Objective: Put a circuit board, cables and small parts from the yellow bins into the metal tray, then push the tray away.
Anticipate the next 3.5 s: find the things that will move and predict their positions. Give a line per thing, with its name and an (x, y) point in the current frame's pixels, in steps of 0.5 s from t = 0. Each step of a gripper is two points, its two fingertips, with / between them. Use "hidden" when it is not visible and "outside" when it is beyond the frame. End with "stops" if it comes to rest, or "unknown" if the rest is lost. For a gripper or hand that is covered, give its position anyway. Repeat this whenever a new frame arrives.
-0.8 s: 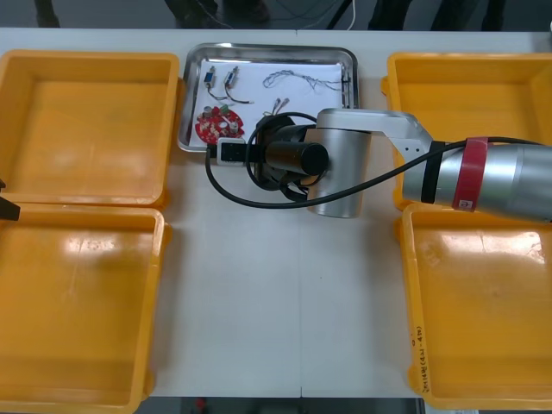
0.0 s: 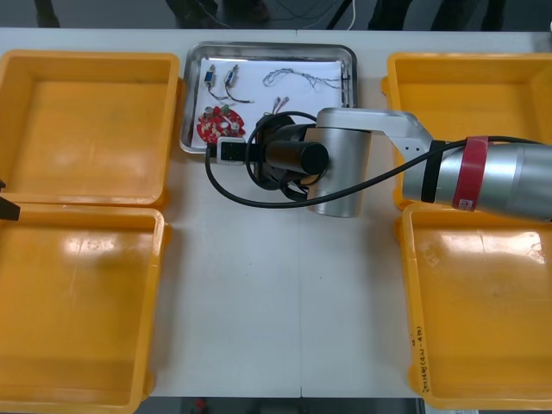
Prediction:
robot's right gripper: (255, 162)/(256, 139) (249, 178)/(251, 152) (260, 192)/(265, 162) (302, 215)/(323, 190) (373, 208)/(401, 200) (459, 213)/(490, 212) (503, 232)/(534, 231) (520, 225)/(550, 227)

